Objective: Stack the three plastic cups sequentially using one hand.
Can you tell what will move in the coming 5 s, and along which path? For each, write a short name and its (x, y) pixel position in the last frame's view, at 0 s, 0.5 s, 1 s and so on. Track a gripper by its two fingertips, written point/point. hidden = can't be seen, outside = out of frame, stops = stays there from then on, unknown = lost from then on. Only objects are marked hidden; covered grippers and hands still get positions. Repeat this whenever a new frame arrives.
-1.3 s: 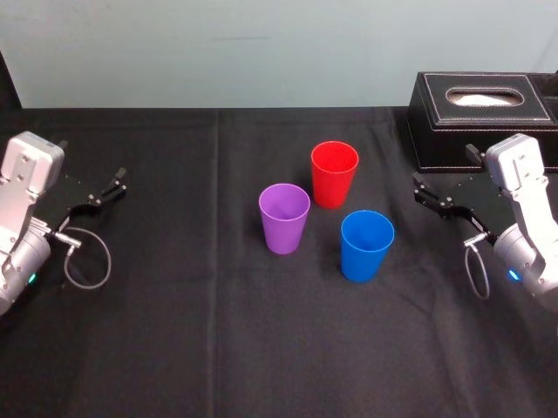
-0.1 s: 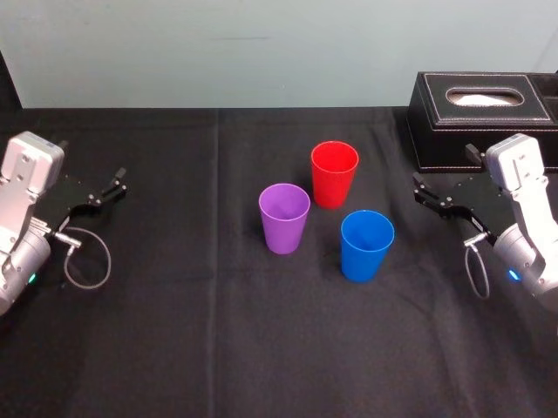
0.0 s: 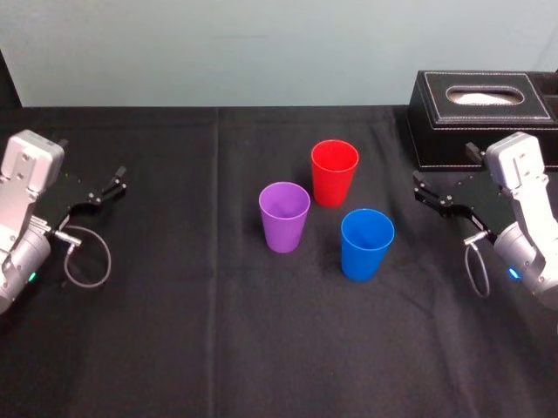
blue plastic cup: (366, 245) (366, 245) (366, 245) (366, 245) (366, 245) (366, 245) (366, 245) (366, 243) (357, 203) (348, 163) (340, 131)
robot's right gripper: (417, 170)/(466, 146) (430, 175)/(481, 151) (407, 239)/(448, 207) (366, 276)/(403, 238) (351, 252)/(390, 218) (338, 243)/(377, 212) (336, 241)/(375, 210) (339, 237)/(370, 212) (338, 192)/(369, 169) (323, 133)/(354, 114) (314, 114)/(345, 97)

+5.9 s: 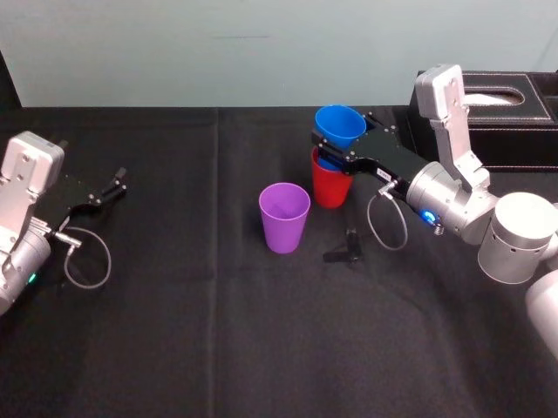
blue plastic cup: (337, 141) (336, 149) (335, 156) (334, 161) (334, 165) stops
robot's right gripper: (314, 128)/(344, 110) (313, 137)/(342, 120) (312, 145)/(341, 127) (311, 146)/(343, 127) (309, 145)/(349, 121) (332, 150)/(373, 124) (337, 238)/(375, 204) (306, 255)/(343, 218) (281, 233)/(319, 199) (263, 224)/(301, 192) (257, 213)/(296, 183)

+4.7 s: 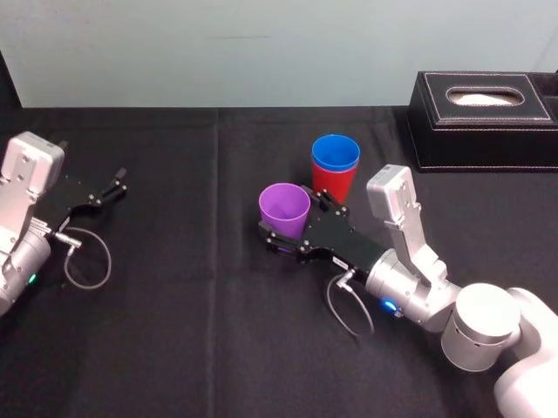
purple plastic cup: (284, 218) (284, 218) (283, 218) (284, 211) (289, 178) (320, 130) (343, 112) (343, 115) (339, 120) (336, 128) (334, 141)
robot's right gripper: (260, 219)/(298, 188) (257, 213)/(296, 183) (260, 210)/(292, 184) (263, 206)/(292, 183) (262, 170)/(291, 146) (302, 102)/(332, 81) (325, 97)/(355, 78) (324, 100)/(353, 81) (319, 105)/(348, 86) (318, 117)/(345, 98) (316, 131)/(343, 113)

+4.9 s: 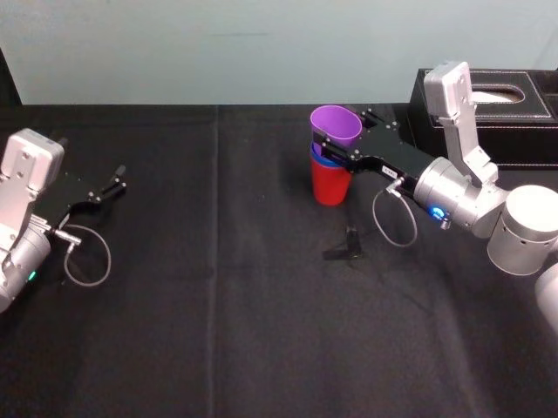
purple plastic cup: (334, 140) (335, 146) (336, 151) (336, 156) stops
robot's right gripper: (316, 130)/(343, 111) (318, 137)/(345, 119) (320, 142)/(346, 125) (316, 145)/(349, 124) (317, 148)/(354, 123) (343, 177)/(384, 153) (355, 205)/(399, 185) stops

